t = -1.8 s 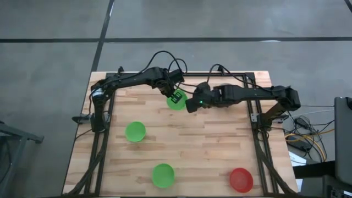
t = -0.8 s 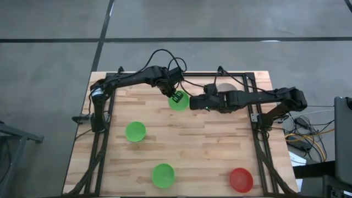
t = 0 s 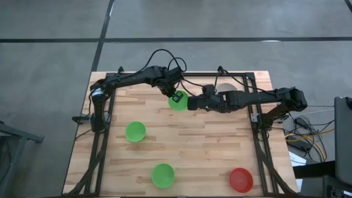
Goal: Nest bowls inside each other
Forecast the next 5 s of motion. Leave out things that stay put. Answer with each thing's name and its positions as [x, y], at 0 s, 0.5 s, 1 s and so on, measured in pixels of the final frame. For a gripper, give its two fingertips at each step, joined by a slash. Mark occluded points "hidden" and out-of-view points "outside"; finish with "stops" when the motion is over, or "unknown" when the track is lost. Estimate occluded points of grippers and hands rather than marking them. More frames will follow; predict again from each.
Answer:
robot's right gripper: [194, 99]/[195, 99] [192, 104]/[194, 104] [189, 103]/[190, 103] [191, 107]/[192, 107] stops

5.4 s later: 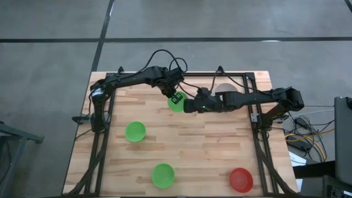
robot's right gripper: [188, 106]/[189, 106] [187, 107]/[188, 107] [191, 105]/[193, 105] [193, 103]/[194, 104] [192, 100]/[193, 100] [191, 103]/[192, 103] stops

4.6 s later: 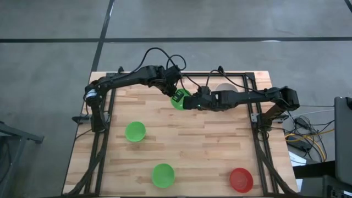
green bowl: [181, 100] [180, 101] [180, 101] [182, 102] [183, 103] [184, 107] [190, 102] [197, 98] [204, 93] [214, 92] [222, 91]
robot's left gripper: [174, 93]/[174, 93] [174, 93]/[175, 94] [174, 93]/[175, 94] [176, 92]/[177, 93] [176, 91]/[177, 91] [175, 89]/[176, 90] [174, 87]/[175, 88] [178, 81]/[179, 82] [181, 85]/[182, 86] [179, 82]/[180, 84] [177, 81]/[178, 83]
robot's right gripper: [191, 103]/[191, 103] [190, 103]/[190, 103] [190, 103]/[190, 103] [193, 104]/[193, 104] [193, 106]/[193, 106] [193, 107]/[193, 107] [196, 104]/[196, 104] [203, 99]/[203, 99] [215, 94]/[215, 94] [226, 93]/[226, 93] [232, 95]/[232, 95]

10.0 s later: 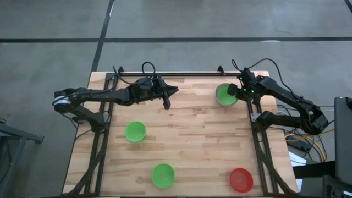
robot's right gripper: [235, 98]/[236, 98] [234, 96]/[237, 97] [234, 92]/[236, 94] [232, 94]/[233, 94] [227, 98]/[228, 98] [225, 100]/[226, 101] [223, 96]/[224, 96] [227, 90]/[227, 90] [228, 92]/[229, 91] [235, 93]/[236, 92] [231, 97]/[232, 96]

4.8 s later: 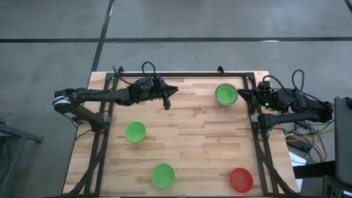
robot's left gripper: [177, 88]/[178, 89] [177, 88]/[178, 89] [177, 88]/[178, 89] [177, 88]/[178, 89] [177, 88]/[178, 89] [166, 94]/[167, 96] [152, 96]/[153, 97] [145, 104]/[146, 105] [129, 111]/[131, 112] [124, 116]/[125, 116] [125, 123]/[126, 124]
robot's right gripper: [236, 92]/[236, 91] [230, 101]/[230, 100] stops

